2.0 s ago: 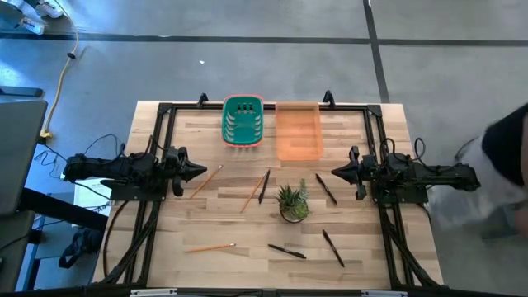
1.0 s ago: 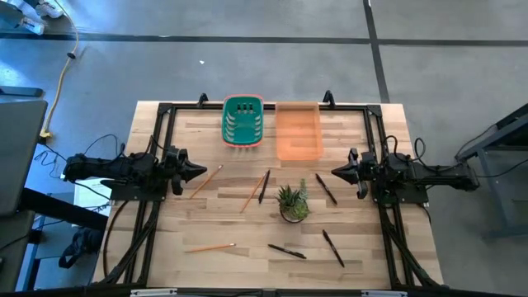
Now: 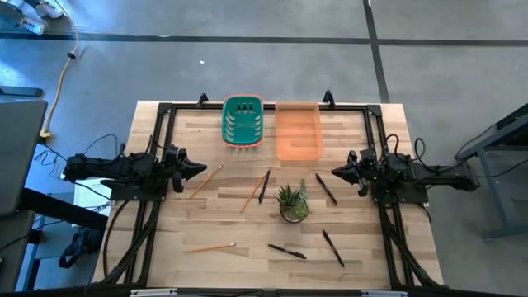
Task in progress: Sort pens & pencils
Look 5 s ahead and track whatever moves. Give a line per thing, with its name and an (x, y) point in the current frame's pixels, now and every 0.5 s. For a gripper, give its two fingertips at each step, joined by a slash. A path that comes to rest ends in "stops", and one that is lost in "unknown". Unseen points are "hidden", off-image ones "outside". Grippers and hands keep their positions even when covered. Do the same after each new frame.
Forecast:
robot's right gripper: (331, 172)/(331, 172) (331, 172)/(331, 172) (331, 171)/(331, 171) (336, 163)/(336, 163) (340, 159)/(338, 153) (331, 160)/(330, 154) (328, 163)/(329, 159) (323, 162)/(324, 157) (325, 163)/(327, 159) (323, 168)/(326, 165) (330, 175)/(334, 172)

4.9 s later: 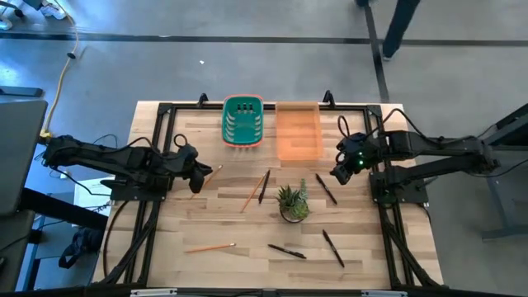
robot's right gripper: (330, 173)/(333, 170) (328, 182)/(332, 178) (327, 184)/(331, 181) (327, 187)/(332, 184) (327, 188)/(333, 186) (327, 191)/(333, 188) (327, 193)/(332, 191) (327, 191)/(332, 190) (324, 187)/(328, 186) stops

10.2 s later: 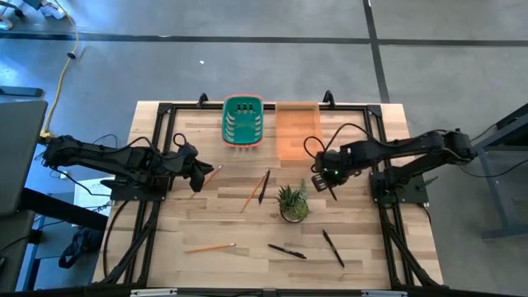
black pen: (328, 183) (322, 171) (316, 159) (313, 146) (314, 134) (311, 130) (308, 127) (307, 127) (307, 127) (302, 134) (300, 137)
robot's right gripper: (327, 184)/(327, 184) (319, 175)/(319, 175) (313, 158)/(313, 158) (313, 142)/(313, 142) (312, 131)/(312, 131) (309, 129)/(309, 129) (311, 126)/(311, 126) (306, 128)/(306, 128) stops

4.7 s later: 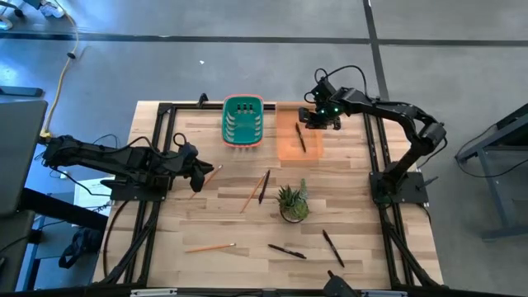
robot's right gripper: (306, 127)/(308, 128) (306, 127)/(308, 128) (306, 127)/(308, 128) (306, 127)/(308, 128) (306, 127)/(308, 127) (301, 128)/(303, 129) (317, 143)/(320, 143) (327, 175)/(330, 174) (338, 214)/(340, 213) (339, 243)/(342, 241) (335, 247)/(338, 246)

